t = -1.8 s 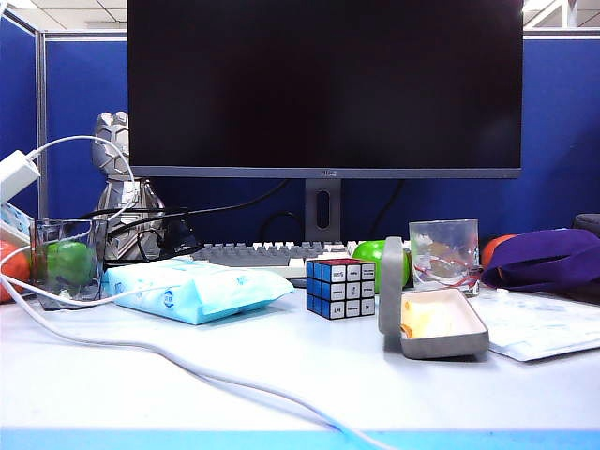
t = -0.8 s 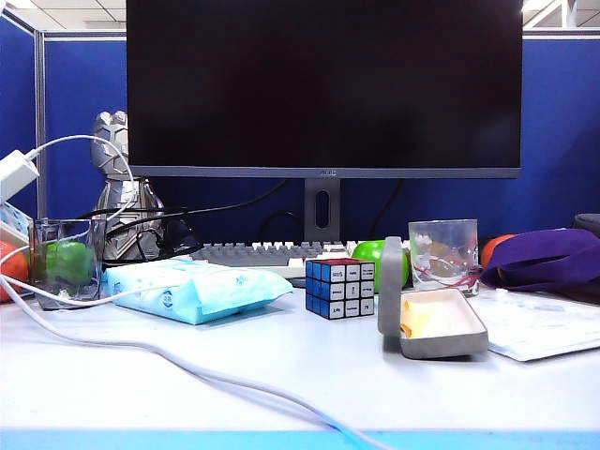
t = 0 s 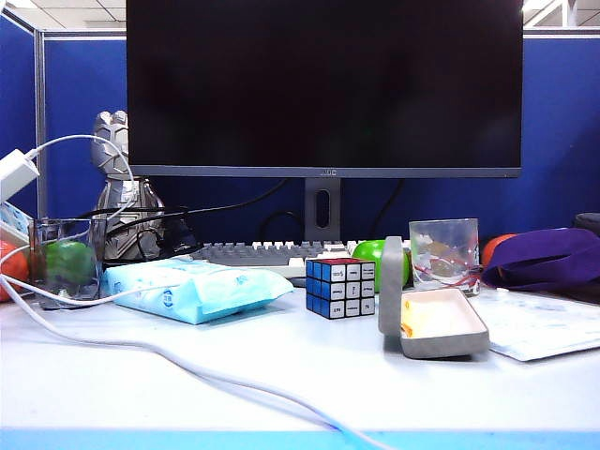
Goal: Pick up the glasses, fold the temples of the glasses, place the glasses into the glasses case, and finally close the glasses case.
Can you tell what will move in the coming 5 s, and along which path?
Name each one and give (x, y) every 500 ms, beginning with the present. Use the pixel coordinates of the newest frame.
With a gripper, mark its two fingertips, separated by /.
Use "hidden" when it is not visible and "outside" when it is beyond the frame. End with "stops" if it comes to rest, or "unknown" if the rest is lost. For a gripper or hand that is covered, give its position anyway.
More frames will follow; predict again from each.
robot's left gripper: outside (155, 93)/(156, 93) (173, 192)/(197, 189) (175, 245)/(204, 246) (186, 255)/(213, 256) (205, 249)/(206, 249) (207, 173)/(219, 172) (184, 240)/(220, 244) (182, 257)/(217, 263) (179, 244)/(214, 251) (169, 255)/(204, 264)

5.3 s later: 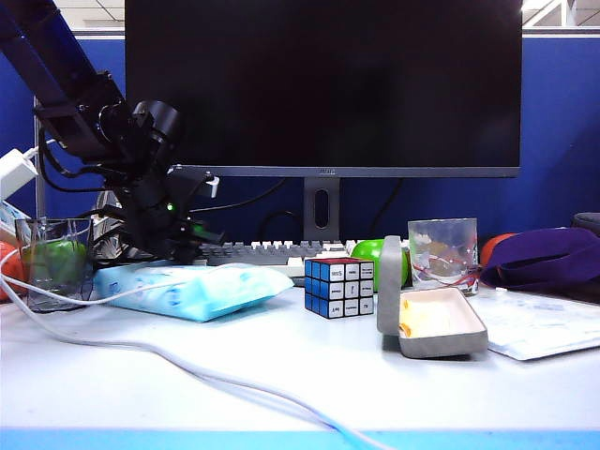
black-framed glasses: (161, 252) (161, 251) (161, 249) (161, 249) (161, 249) (159, 247) (183, 205) (188, 148) (228, 98) hidden hidden
light blue wet wipes pack: (193, 291) (193, 291) (193, 291) (193, 291) (194, 291) (204, 290) stops
robot's left gripper: (172, 255)/(194, 263) (183, 227)/(184, 227) (184, 168)/(207, 177) (180, 207)/(197, 231) (172, 219)/(186, 238) (180, 227)/(181, 229) (197, 184)/(198, 186) (199, 129)/(201, 130) (253, 47)/(254, 45) outside outside

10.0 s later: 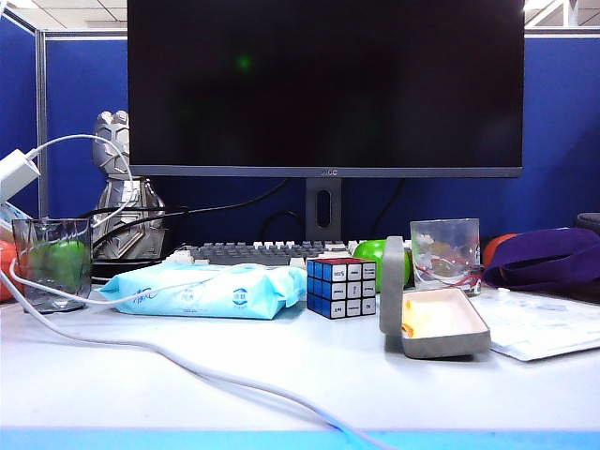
black-framed glasses: hidden hidden hidden hidden (459, 212) (445, 259) (435, 293) (433, 304) (434, 307) (439, 310) (439, 310)
robot's left gripper: outside outside outside outside outside outside outside outside outside outside (337, 154)/(339, 153)
robot's right gripper: outside outside outside (477, 14)/(481, 22) (471, 161)/(477, 168) (452, 266)/(458, 272) (436, 283)/(441, 289) (425, 282)/(449, 311) (425, 273)/(451, 305) (473, 257)/(504, 285) (505, 273)/(508, 275)

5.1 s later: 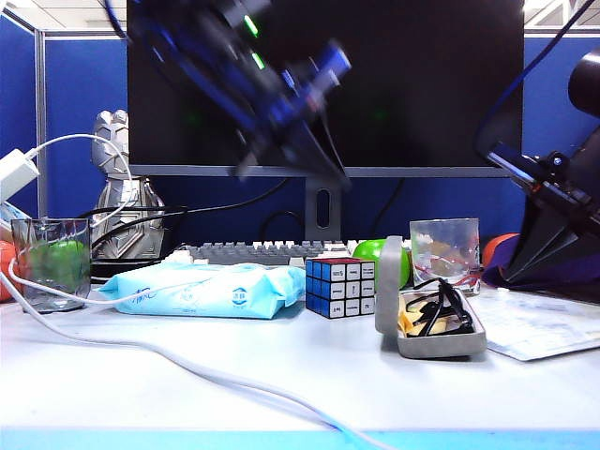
gray glasses case: (427, 309) (427, 309) (430, 310) (435, 311) (436, 315) (430, 320) (398, 319) (365, 319) (359, 319) stops
robot's left gripper: (350, 183)/(351, 182) (372, 232)/(373, 231) (391, 239)/(392, 239) (408, 244)/(410, 243) (434, 289)/(435, 288) (421, 288)/(422, 287) (386, 269)/(387, 268) (366, 170)/(368, 170) outside outside outside
robot's right gripper: (506, 275)/(510, 277) (491, 314)/(494, 317) (479, 313)/(482, 315) (473, 317)/(476, 320) (471, 318)/(474, 320) (457, 318)/(460, 321) (412, 309)/(415, 311) (431, 203)/(434, 205) outside outside outside

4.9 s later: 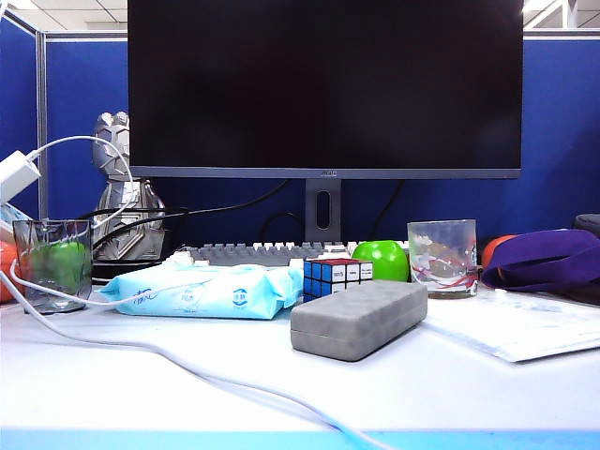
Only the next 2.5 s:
robot's left gripper: outside outside (94, 69)/(94, 67) outside outside outside

